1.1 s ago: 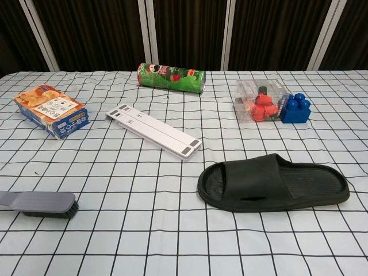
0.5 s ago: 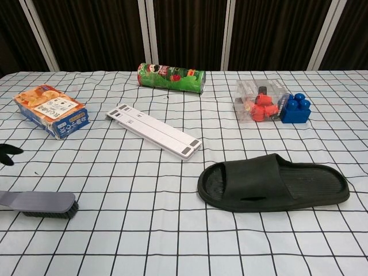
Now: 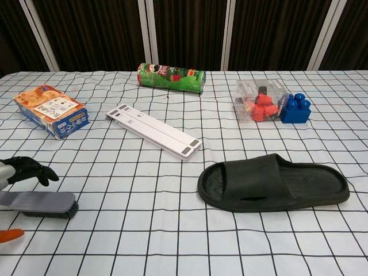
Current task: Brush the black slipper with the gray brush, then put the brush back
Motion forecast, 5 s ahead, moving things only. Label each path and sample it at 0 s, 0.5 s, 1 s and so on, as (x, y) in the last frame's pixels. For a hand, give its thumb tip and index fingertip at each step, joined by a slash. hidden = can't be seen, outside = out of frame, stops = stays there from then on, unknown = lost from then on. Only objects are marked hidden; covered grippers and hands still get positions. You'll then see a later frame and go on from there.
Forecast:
gray brush: (20, 203) (19, 204) (17, 206) (17, 206) (18, 200) (51, 156) (111, 126) (152, 127) (184, 140) (211, 153) (230, 148)
black slipper: (273, 184) (273, 184) (273, 184) (273, 184) (273, 184) (273, 184) (273, 184) (272, 184) (271, 184) (268, 187) (265, 189)
left robot hand: (24, 232)/(58, 179) (37, 224)/(62, 186) (39, 221)/(58, 191) (42, 217)/(55, 192) (45, 209)/(55, 184) (81, 165)/(89, 143) (138, 133)/(143, 114) (179, 133)/(182, 116) (211, 145)/(213, 128) (240, 156)/(240, 139) (260, 148)/(257, 132)
right robot hand: outside outside outside outside outside outside (331, 200)/(279, 153) (287, 224)/(238, 181) (285, 234)/(238, 195) (283, 244)/(235, 205) (279, 251)/(232, 210)

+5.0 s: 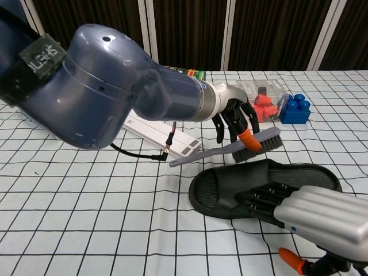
gray brush: (230, 148) (207, 168) (181, 174) (210, 168) (214, 167) (190, 171) (168, 157) (127, 146) (79, 154) (47, 177) (32, 185)
black slipper: (265, 189) (263, 190) (263, 191) (265, 194) (265, 194) (265, 194) (270, 193) (277, 193) stops
left robot hand: (260, 148)/(257, 132) (238, 170)/(237, 155) (211, 172)/(215, 147) (244, 171)/(244, 145) (248, 167)/(246, 142) (225, 175)/(226, 150) (205, 163)/(208, 137) (164, 154)/(174, 127) (115, 166)/(134, 137) (81, 189)/(104, 161) (64, 195)/(89, 171)
right robot hand: (279, 251)/(232, 210) (279, 253)/(232, 212) (281, 256)/(232, 214) (282, 259)/(234, 216) (285, 259)/(236, 216) (286, 257)/(236, 215) (294, 246)/(242, 202) (326, 211)/(286, 159) (367, 164)/(356, 103) outside outside

